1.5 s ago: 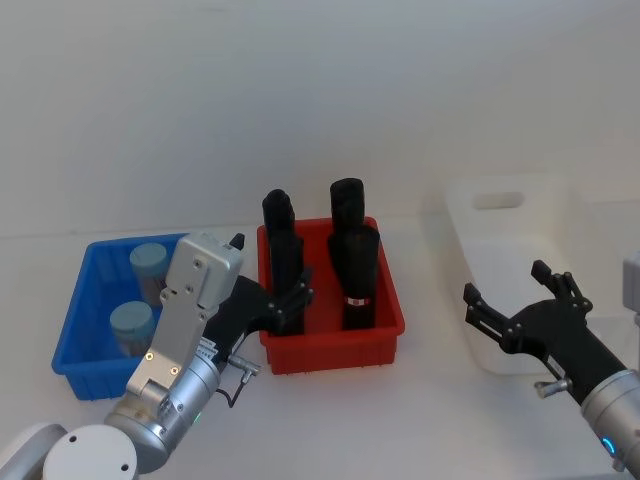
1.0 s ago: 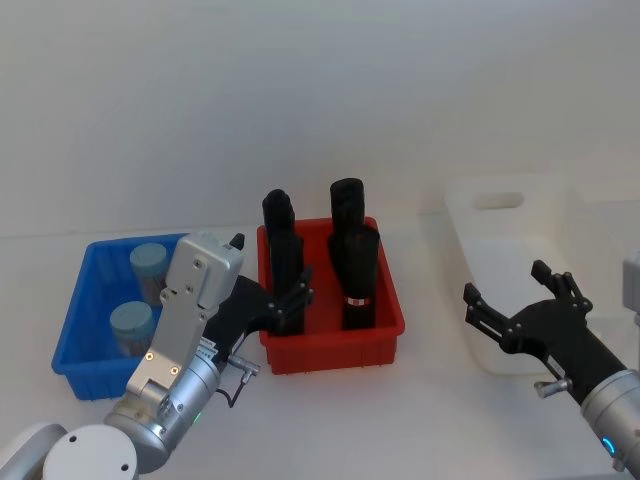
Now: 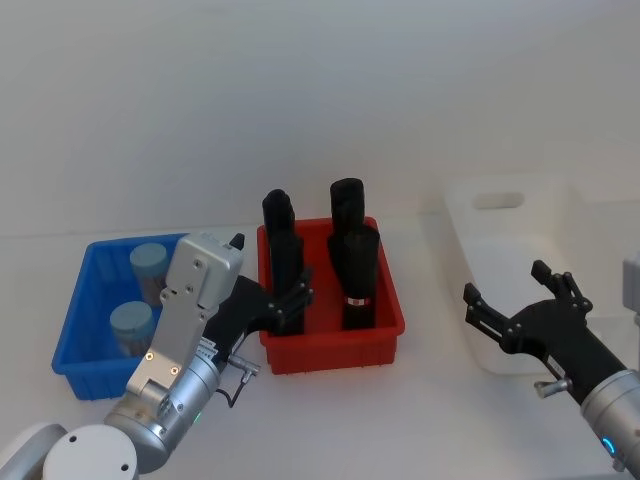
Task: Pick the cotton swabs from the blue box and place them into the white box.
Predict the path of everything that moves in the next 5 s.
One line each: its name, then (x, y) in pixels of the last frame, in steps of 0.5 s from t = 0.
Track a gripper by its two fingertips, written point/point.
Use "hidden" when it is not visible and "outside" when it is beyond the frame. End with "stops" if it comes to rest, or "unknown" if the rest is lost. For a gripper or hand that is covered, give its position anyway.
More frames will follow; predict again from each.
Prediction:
cotton swab jar with blue lid: (134, 329) (134, 329) (134, 329) hidden (134, 329) (134, 329) (134, 329) (134, 329) (134, 329) (132, 326) (145, 310)
robot's left gripper: (239, 243)/(304, 273) (238, 239)/(304, 270) (219, 228)/(283, 255) (179, 242)/(241, 262) (137, 264)/(198, 277) (112, 287)/(171, 296) (101, 298)/(158, 306) (94, 303)/(151, 309) (96, 310)/(151, 313) (108, 312)/(144, 314) (114, 290)/(151, 293)

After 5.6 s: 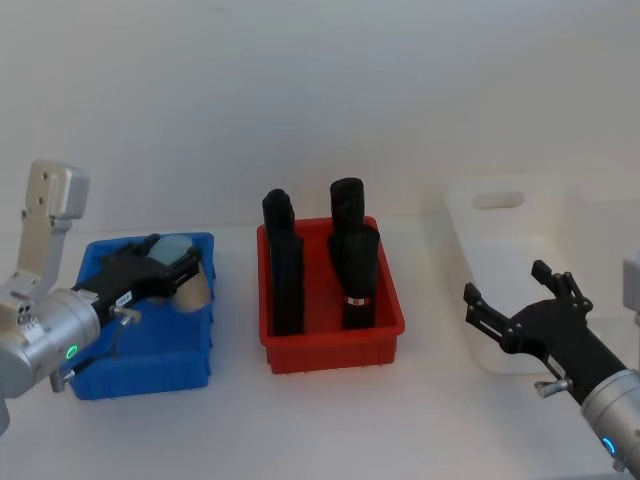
cotton swab jar with blue lid: (180, 272) (233, 261) (290, 264) (317, 267) (323, 268) (328, 269) stops
robot's left gripper: (158, 243)/(194, 253) (216, 226)/(250, 242) (279, 225)/(310, 246) (305, 226)/(335, 249) (313, 226)/(342, 251) stops
robot's right gripper: (469, 290)/(533, 267) (469, 290)/(533, 267) (469, 290)/(533, 267) (468, 290)/(533, 267) (448, 300)/(508, 270) (394, 319)/(448, 277) (349, 323)/(400, 274) (328, 320)/(378, 269) (318, 317)/(366, 267) (312, 313)/(359, 263) (318, 296)/(348, 266)

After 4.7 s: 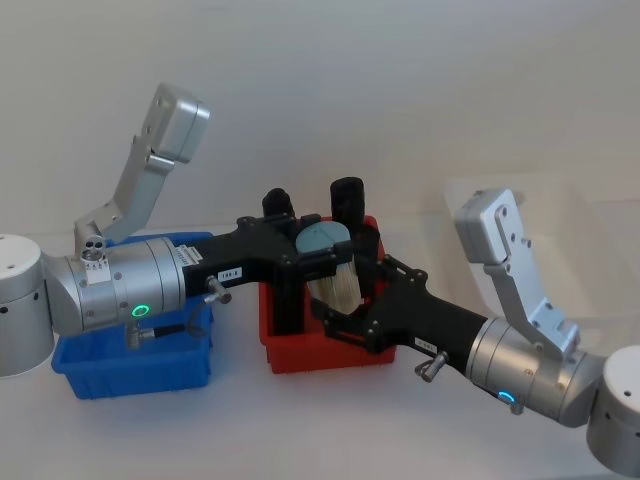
cotton swab jar with blue lid: (329, 269) (331, 266) (356, 256) (381, 246) (439, 230) (505, 220) (524, 239) (515, 273) (506, 307) stops
robot's right gripper: (313, 307)/(354, 263) (320, 294)/(349, 263) (325, 288)/(354, 258) (357, 276)/(389, 248) (424, 252)/(459, 231) (493, 238)/(532, 223) (515, 238)/(553, 228) (508, 243)/(545, 232) (496, 247)/(554, 230) (499, 244)/(557, 227) (501, 242)/(559, 226)

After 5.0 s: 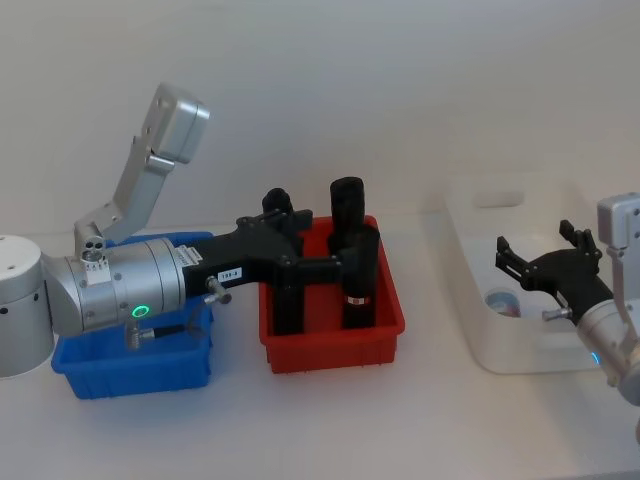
robot's left gripper: (308, 221)/(352, 259) (296, 228)/(345, 265) (279, 233)/(333, 270) (262, 237)/(321, 272) (243, 242)/(307, 273) stops
robot's right gripper: (501, 242)/(559, 226) (495, 254)/(554, 236) (484, 271)/(545, 250) (471, 287)/(535, 264) (469, 290)/(533, 267) (469, 290)/(533, 267) (469, 290)/(533, 266) (456, 279)/(518, 251) (427, 268)/(484, 237) (398, 263)/(449, 230) (367, 262)/(414, 228)

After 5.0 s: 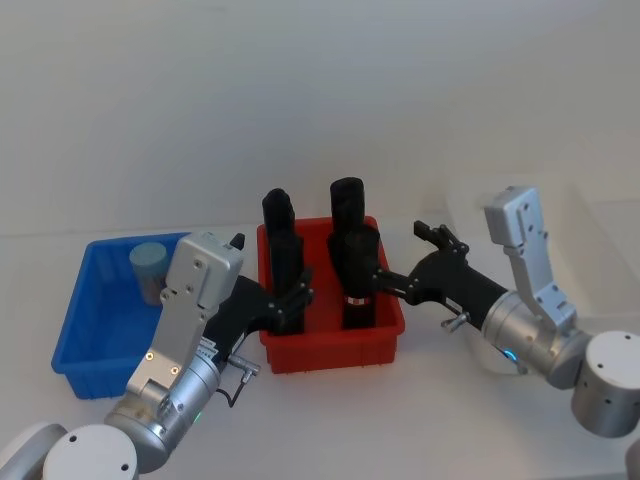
black roll with red label: (357, 279) (357, 279) (357, 279) (357, 279) (356, 278) (352, 265) (367, 229) (415, 190) (474, 190) (511, 228) (497, 263)
robot's right gripper: (367, 262)/(414, 228) (353, 267)/(397, 232) (348, 271)/(391, 236) (337, 270)/(379, 235) (334, 260)/(364, 235) (334, 243)/(357, 225) (351, 199)/(378, 181) (403, 161)/(434, 144) (467, 154)/(502, 139) (500, 164)/(547, 147) (499, 172)/(564, 148)

